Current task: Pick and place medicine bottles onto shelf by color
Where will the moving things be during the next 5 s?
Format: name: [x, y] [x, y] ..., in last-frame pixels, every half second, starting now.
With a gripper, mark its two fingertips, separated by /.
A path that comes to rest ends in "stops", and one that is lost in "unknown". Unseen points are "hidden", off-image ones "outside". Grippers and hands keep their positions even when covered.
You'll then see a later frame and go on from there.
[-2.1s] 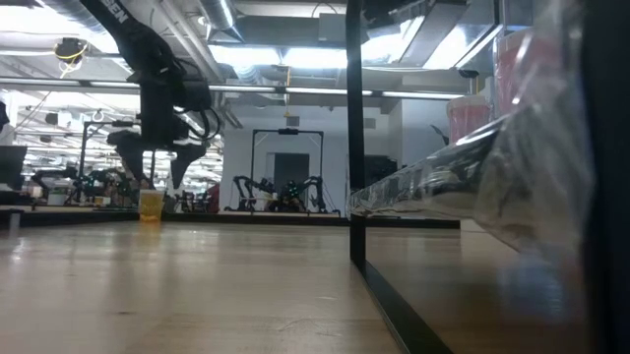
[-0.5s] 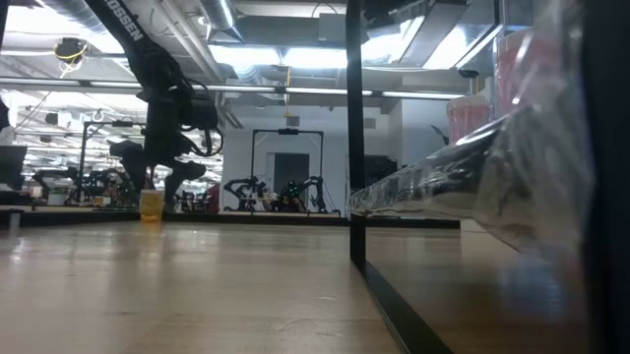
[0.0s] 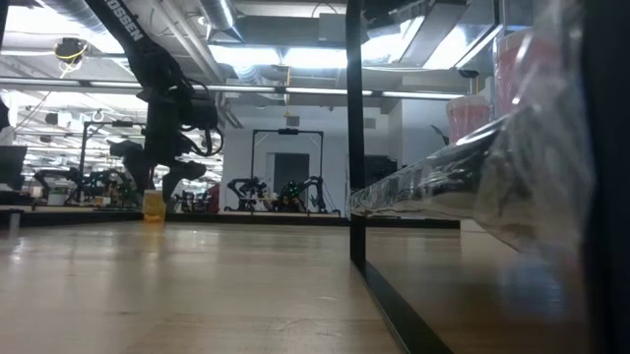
amber medicine bottle with white cap: [154, 206] [156, 206] [170, 206] [214, 197] [254, 182] [279, 177] [281, 197] [282, 208] stops
robot's left gripper: [146, 194]/[166, 201] [150, 195]/[168, 201] [165, 196]/[181, 202] [206, 188]/[219, 191] [248, 171]/[258, 172] [272, 161]/[281, 160] [276, 186]/[283, 188] [277, 186]/[286, 187] [277, 186]/[289, 187] [276, 147]/[284, 144] [230, 111]/[240, 111]

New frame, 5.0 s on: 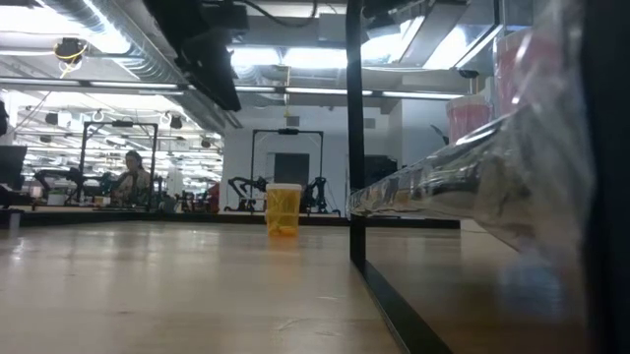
robot's left gripper: [230, 111]/[240, 111] [219, 94]/[230, 94] [214, 96]/[222, 98] [213, 97]/[221, 99] [212, 98]/[219, 100] [210, 102]/[208, 104] [206, 110]/[184, 104] [208, 109]/[188, 107] stops
robot's right gripper: outside/[364, 7] outside outside outside [323, 9]/[321, 22] [305, 88]/[307, 97] [299, 91]/[302, 99] [297, 89]/[301, 98] [289, 84]/[295, 93] [281, 120]/[289, 122] [278, 160]/[286, 157]

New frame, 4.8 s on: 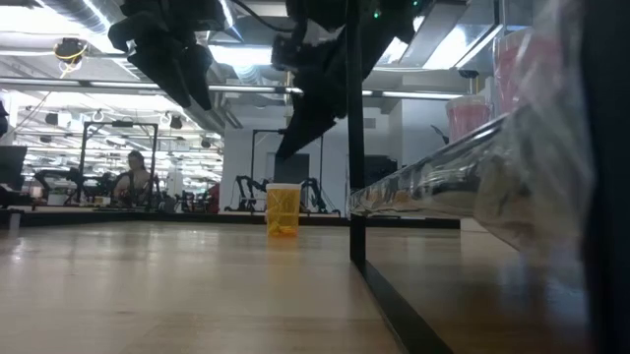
amber medicine bottle with white cap: [283, 209] [283, 209] [283, 209] [283, 209] [283, 209] [283, 209] [283, 209] [297, 178] [341, 121] [432, 73] hidden
robot's left gripper: [208, 109]/[188, 107] [209, 109]/[189, 107] [209, 109]/[189, 107] [209, 109]/[189, 107] [209, 109]/[189, 107] [209, 109]/[189, 107] [209, 109]/[189, 107] [208, 109]/[188, 107] [209, 109]/[189, 107] [227, 98]/[204, 92] [236, 90]/[210, 79]
robot's right gripper: [279, 148]/[286, 146] [276, 171]/[284, 167] [276, 196]/[283, 189] [276, 196]/[284, 191] [277, 196]/[286, 192] [277, 196]/[286, 192] [278, 196]/[285, 192] [280, 163]/[287, 162] [324, 98]/[326, 106] [417, 40]/[420, 51] [543, 19]/[553, 29]

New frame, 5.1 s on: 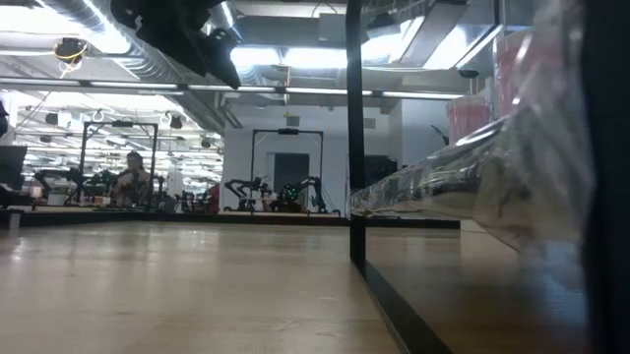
robot's left gripper: [237, 87]/[207, 75] [243, 74]/[206, 54] [242, 74]/[206, 54] [240, 64]/[194, 41] stops
robot's right gripper: [560, 12]/[571, 25] outside outside outside outside outside outside outside outside outside outside

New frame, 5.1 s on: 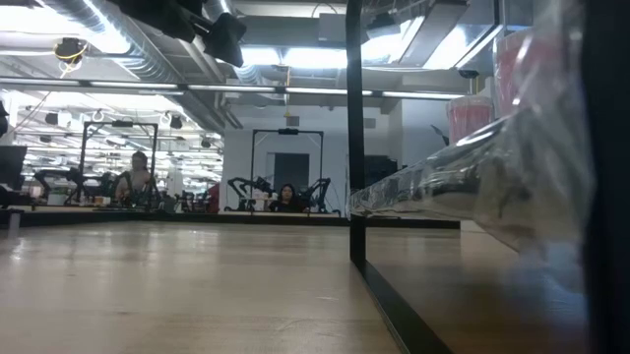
robot's left gripper: [240, 63]/[193, 39] [213, 13]/outside outside [134, 6]/outside [128, 12]/outside [144, 15]/outside [161, 59]/[120, 24] [165, 86]/[123, 61] [166, 85]/[125, 68] stops

